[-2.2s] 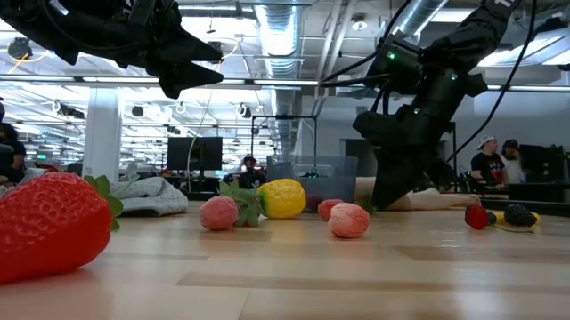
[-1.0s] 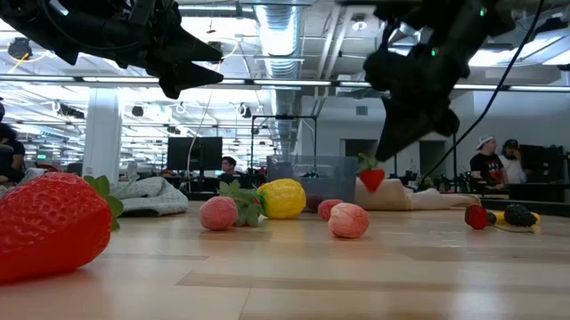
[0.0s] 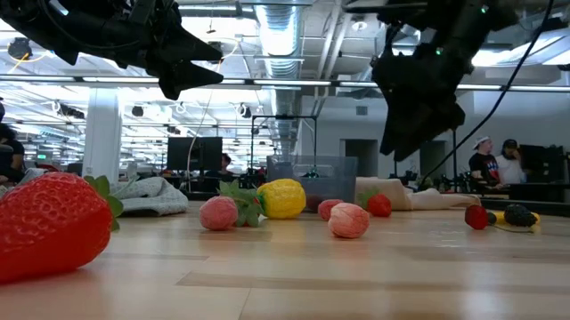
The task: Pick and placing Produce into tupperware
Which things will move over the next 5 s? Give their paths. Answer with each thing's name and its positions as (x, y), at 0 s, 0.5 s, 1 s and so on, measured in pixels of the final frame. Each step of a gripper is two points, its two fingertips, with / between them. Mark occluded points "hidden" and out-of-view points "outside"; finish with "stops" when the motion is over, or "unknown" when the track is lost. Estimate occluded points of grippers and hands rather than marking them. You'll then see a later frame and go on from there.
small red strawberry: (377, 204) (378, 204) (379, 204) (379, 204) (373, 161) (350, 131) (329, 169) (324, 197) stops
robot's left gripper: (223, 78)/(221, 59) (223, 78)/(221, 59) (223, 78)/(221, 58) (223, 78)/(221, 58) (223, 78)/(221, 58) (224, 75)/(222, 55) (224, 75)/(222, 56) (223, 76)/(222, 57) (221, 79)/(216, 60) (217, 109)/(207, 94) (195, 138)/(180, 107)
robot's right gripper: (384, 154)/(398, 161) (375, 181)/(392, 186) (371, 212)/(390, 213) (374, 210)/(384, 211) (370, 162)/(378, 169) (331, 124)/(340, 131) (327, 131)/(337, 138) (346, 136)/(352, 141) (359, 115)/(364, 123) (371, 99)/(376, 107) (372, 98)/(377, 106)

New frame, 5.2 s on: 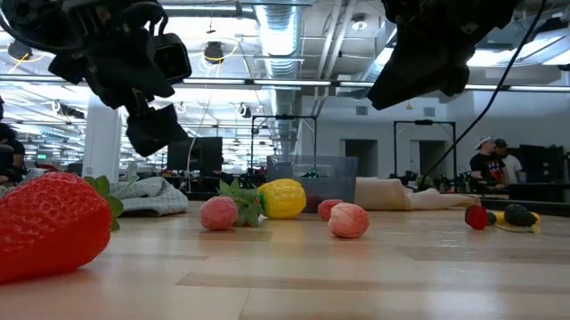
robot's left gripper: (184, 136)/(171, 97) (154, 134)/(161, 83) (147, 170)/(163, 117) (174, 177)/(197, 105) (140, 213)/(174, 147) (125, 207)/(155, 142) (127, 202)/(152, 148) (128, 199)/(148, 153) (123, 205)/(144, 161) (124, 204)/(144, 161) (139, 186)/(147, 166)
robot's right gripper: (372, 98)/(377, 106) (372, 104)/(376, 110) (369, 108)/(373, 113) (384, 108)/(386, 112) (393, 105)/(393, 109) (394, 101)/(395, 105) stops

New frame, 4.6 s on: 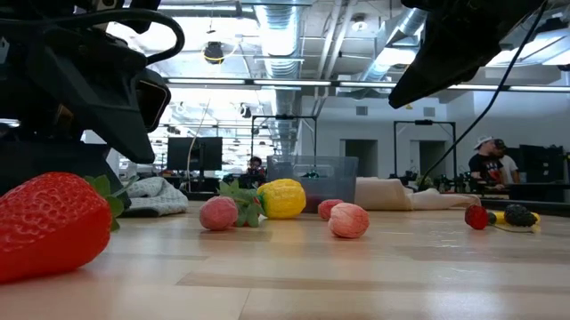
red strawberry with stem: (52, 227) (52, 227) (83, 214) (160, 181) (237, 148) (289, 105) (291, 90) (281, 125) (280, 136) (286, 147) (292, 158)
robot's left gripper: (126, 202)/(144, 163) (138, 186)/(146, 167) (125, 225)/(141, 194) (151, 208)/(151, 207) (252, 171)/(252, 171) (307, 69)/(308, 69) (297, 84)/(297, 84) (286, 110)/(286, 110) (282, 117)/(282, 117) (283, 116)/(283, 116) (304, 132)/(304, 132)

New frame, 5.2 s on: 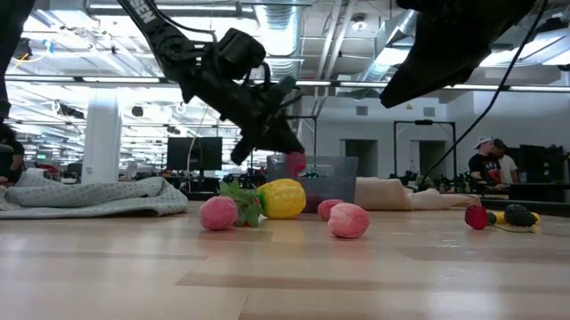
pale pink round fruit: (348, 220) (348, 220) (348, 220) (348, 220) (348, 220) (348, 220) (348, 220) (348, 220) (348, 220) (348, 220) (340, 208)
robot's left gripper: (300, 153)/(301, 152) (312, 133)/(319, 122) (310, 75)/(313, 64) (275, 16)/(274, 5) outside outside (191, 3)/outside stops
robot's right gripper: (385, 100)/(386, 104) (385, 104)/(387, 108) (391, 75)/(390, 82) outside outside/(448, 10) (448, 73)/(447, 80) (403, 141)/(400, 144) (368, 165)/(362, 170) (351, 179)/(343, 185) (354, 228)/(346, 225) (351, 229)/(345, 227)

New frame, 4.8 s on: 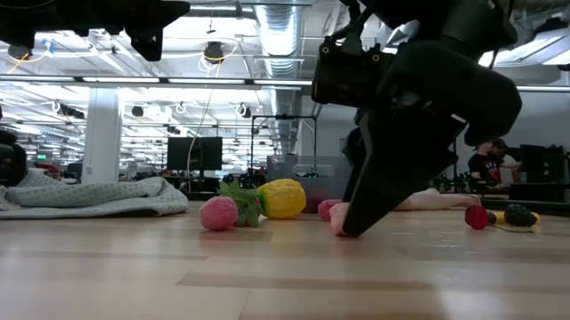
pale pink round fruit: (348, 220) (328, 190) (311, 129) (311, 124) (317, 152) hidden hidden hidden hidden hidden hidden
robot's right gripper: (352, 229)/(344, 227) (332, 209)/(330, 209) (304, 124)/(303, 127) (305, 125)/(308, 127) (309, 148)/(316, 152) (310, 134)/(316, 142) (321, 112)/(321, 124) (336, 148)/(334, 157) (334, 177)/(335, 182) (331, 179)/(334, 185) (336, 217)/(339, 216)

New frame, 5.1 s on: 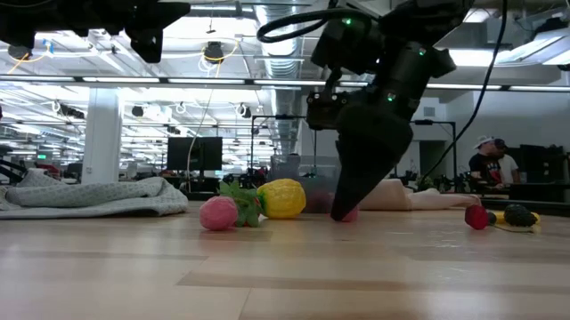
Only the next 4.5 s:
dark pink round fruit: (345, 211) (330, 195) (302, 158) (291, 140) (296, 146) hidden hidden hidden hidden hidden
robot's left gripper: (190, 6)/outside (190, 7)/outside (190, 7)/outside (190, 7)/outside (190, 9)/outside (192, 14)/(185, 0) (193, 28)/(188, 15) stops
robot's right gripper: (336, 216)/(339, 216) (339, 213)/(340, 214) (291, 145)/(293, 149) (288, 142)/(292, 144) (288, 145)/(297, 150) (294, 127)/(305, 138) outside outside outside (460, 48)/(436, 85)

